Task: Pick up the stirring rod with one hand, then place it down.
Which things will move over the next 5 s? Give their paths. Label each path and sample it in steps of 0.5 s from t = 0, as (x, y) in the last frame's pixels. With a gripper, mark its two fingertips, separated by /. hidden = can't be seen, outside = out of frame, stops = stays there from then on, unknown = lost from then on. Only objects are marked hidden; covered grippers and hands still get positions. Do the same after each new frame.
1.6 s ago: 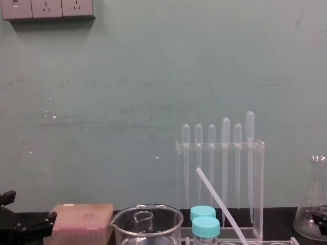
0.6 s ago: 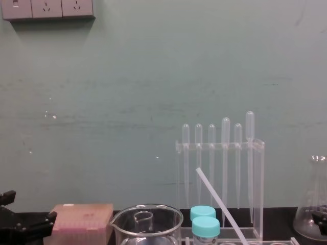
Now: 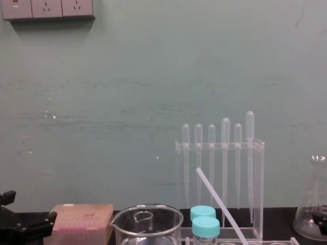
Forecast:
white plastic stirring rod: (238, 231) (238, 231) (238, 231) (238, 231) (238, 231) (238, 231) (238, 231) (238, 231) (241, 212) (254, 150) (270, 88)
right black gripper: (314, 216)/(326, 197) (290, 193)/(314, 176) (262, 177)/(294, 161) (222, 185)/(251, 172) (190, 193)/(217, 182) (191, 194)/(214, 184) (196, 192)/(210, 185) (202, 190)/(208, 187) (211, 165)/(214, 163) (236, 98)/(240, 96) (259, 37)/(263, 35)

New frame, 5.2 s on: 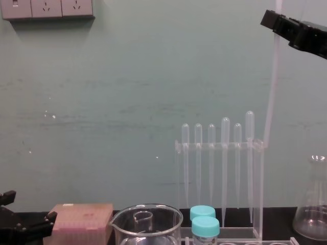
white plastic stirring rod: (275, 68) (276, 71) (276, 73) (276, 76) (276, 79) (275, 81) (272, 84) (266, 111) (263, 161) (255, 184) (252, 204)
right black gripper: (265, 19)/(269, 17) (265, 21)/(269, 19) (266, 23)/(269, 21) (266, 26)/(269, 24) (266, 29)/(269, 27) (264, 32)/(267, 30) (261, 34)/(264, 32) (253, 60)/(256, 58) (245, 110)/(249, 107) (238, 132)/(241, 129) (234, 152)/(238, 150)

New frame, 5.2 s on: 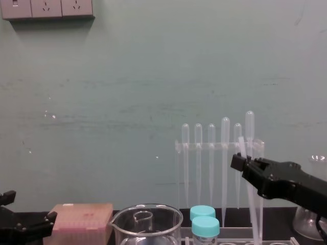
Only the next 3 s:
white plastic stirring rod: (253, 213) (254, 222) (244, 227) (243, 230) stops
right black gripper: (234, 162)/(238, 160) (235, 171)/(238, 169) (228, 172)/(241, 166) (223, 173)/(248, 163) (286, 184)/(301, 173) (318, 190)/(326, 179) (319, 192)/(326, 180)

